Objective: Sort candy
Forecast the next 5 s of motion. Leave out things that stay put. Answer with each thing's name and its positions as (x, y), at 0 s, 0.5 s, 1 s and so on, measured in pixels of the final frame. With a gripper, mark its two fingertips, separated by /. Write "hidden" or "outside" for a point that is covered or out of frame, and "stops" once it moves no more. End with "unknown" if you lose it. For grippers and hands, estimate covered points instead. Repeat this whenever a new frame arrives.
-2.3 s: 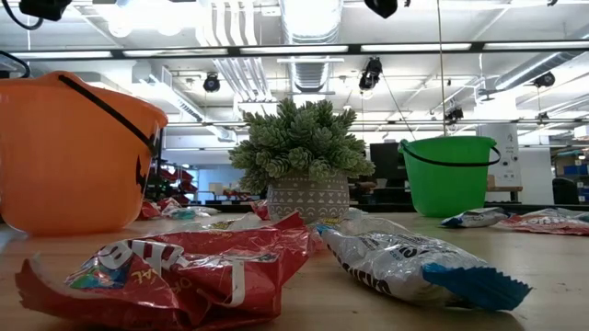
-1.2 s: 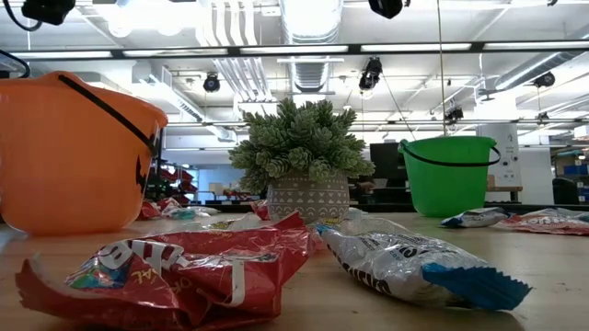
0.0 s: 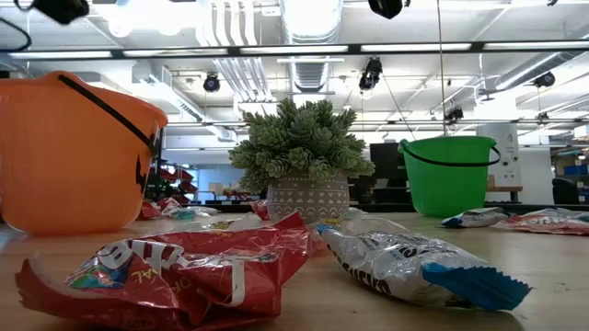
robot's right gripper: outside outside outside outside/(318, 5) outside/(322, 11) (380, 32)/(387, 41) (437, 46)/(446, 53) (467, 80)/(482, 82) (494, 99)/(510, 100) (509, 108)/(523, 112) (559, 165)/(568, 165)

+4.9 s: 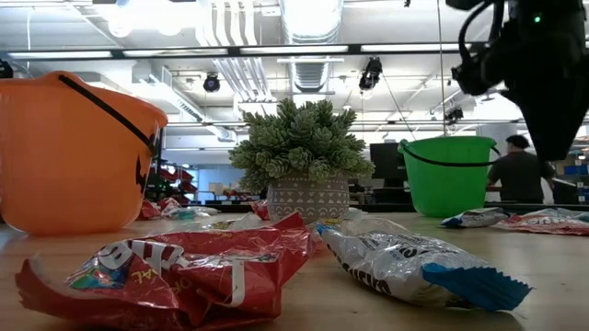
red candy packet: (545, 223) (545, 223) (545, 223) (549, 223) (548, 207) (518, 130) (453, 90) hidden hidden hidden hidden
robot's right gripper: (555, 156)/(565, 156) (575, 195)/(581, 193) (549, 222)/(558, 219) (565, 243)/(573, 241) (575, 232)/(576, 232) (507, 125)/(507, 125) (436, 93)/(436, 93) (445, 109)/(445, 109) (443, 111)/(448, 112) stops

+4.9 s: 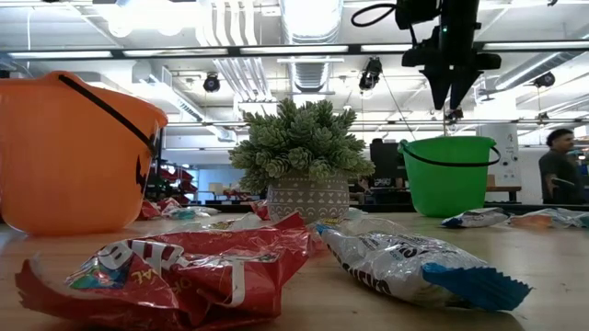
robot's left gripper: outside outside outside outside outside outside outside outside outside outside (178, 37)/(188, 28)

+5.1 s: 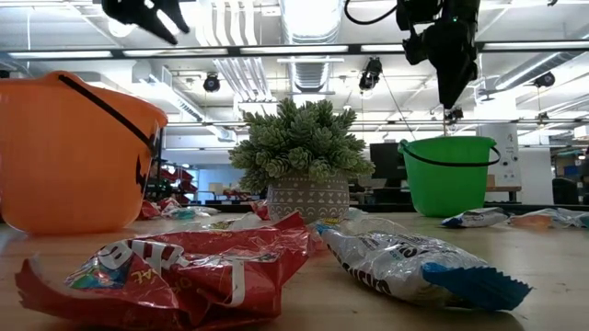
robot's left gripper: (176, 46)/(187, 36) (175, 67)/(187, 60) (193, 61)/(203, 52) (175, 75)/(185, 69) (178, 128)/(188, 122) (191, 146)/(202, 137) (191, 169)/(199, 162) (189, 190)/(198, 185) (186, 200)/(194, 196) (185, 210)/(193, 207) (183, 216)/(189, 214)

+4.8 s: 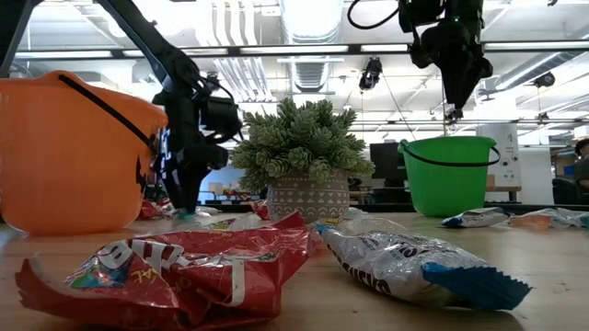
teal and white candy packet: (182, 213) (185, 213) (189, 184) (177, 127) (123, 73) (82, 53) hidden hidden hidden hidden hidden
robot's left gripper: (183, 215)/(191, 213) (186, 214)/(187, 214) (192, 198)/(192, 198) (187, 122)/(187, 122) (144, 68)/(144, 68) (74, 53)/(72, 50) (88, 62)/(79, 41) (132, 64)/(126, 47) (135, 68)/(129, 52) stops
robot's right gripper: (452, 104)/(459, 110) (452, 104)/(458, 110) (451, 104)/(458, 110) (450, 104)/(457, 110) (454, 103)/(463, 109) (457, 88)/(468, 95) (428, 65)/(438, 73) (351, 75)/(361, 87) (332, 104)/(339, 115) (336, 138)/(338, 147) (339, 163)/(336, 170)

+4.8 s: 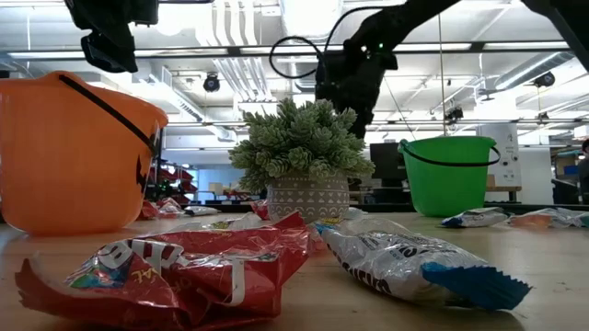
teal and white candy packet: (352, 213) (352, 213) (351, 214) (350, 214) (350, 214) (357, 210) (320, 149) (271, 73) (247, 38) (241, 31) (242, 33)
robot's left gripper: (135, 71)/(133, 54) (135, 70)/(134, 54) (136, 70)/(135, 54) (136, 70)/(135, 54) (136, 70)/(134, 54) (135, 70)/(134, 54) (135, 69)/(134, 53) (158, 41)/(154, 16) (207, 28)/(206, 4) (231, 39)/(233, 20) (236, 41)/(238, 30)
robot's right gripper: (338, 154)/(337, 161) (343, 186)/(339, 191) (351, 197)/(345, 200) (352, 205)/(346, 207) (355, 218)/(350, 220) (358, 217)/(358, 217) (330, 142)/(330, 142) (275, 66)/(275, 66) (246, 35)/(246, 35) stops

